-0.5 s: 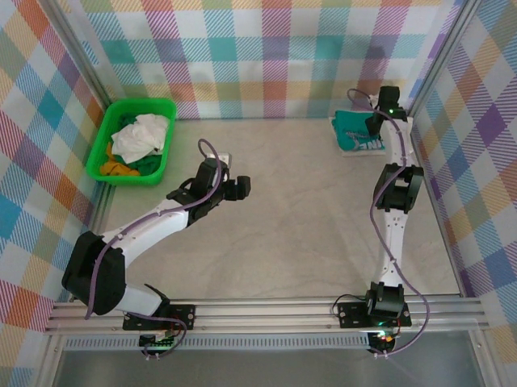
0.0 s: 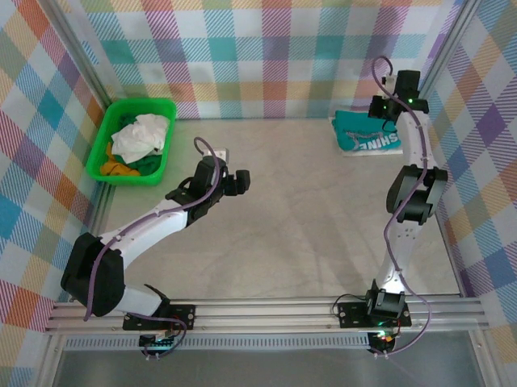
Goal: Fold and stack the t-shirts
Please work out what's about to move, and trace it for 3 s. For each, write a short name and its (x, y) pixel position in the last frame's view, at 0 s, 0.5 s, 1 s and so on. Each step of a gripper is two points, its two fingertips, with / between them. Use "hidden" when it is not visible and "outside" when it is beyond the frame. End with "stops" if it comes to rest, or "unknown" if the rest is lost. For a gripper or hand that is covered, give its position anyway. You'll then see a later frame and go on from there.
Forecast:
robot's left gripper: (219, 174)/(244, 174) (199, 182)/(228, 180) (173, 186)/(204, 182) (152, 197)/(183, 192) (153, 198)/(181, 192) (166, 193)/(193, 191) (164, 190)/(191, 188)
robot's right gripper: (376, 108)/(376, 108) (381, 138)/(381, 139) (380, 115)/(388, 121) (333, 186)/(358, 190) (340, 194)/(368, 194) (339, 193)/(366, 192) (346, 182)/(373, 184)

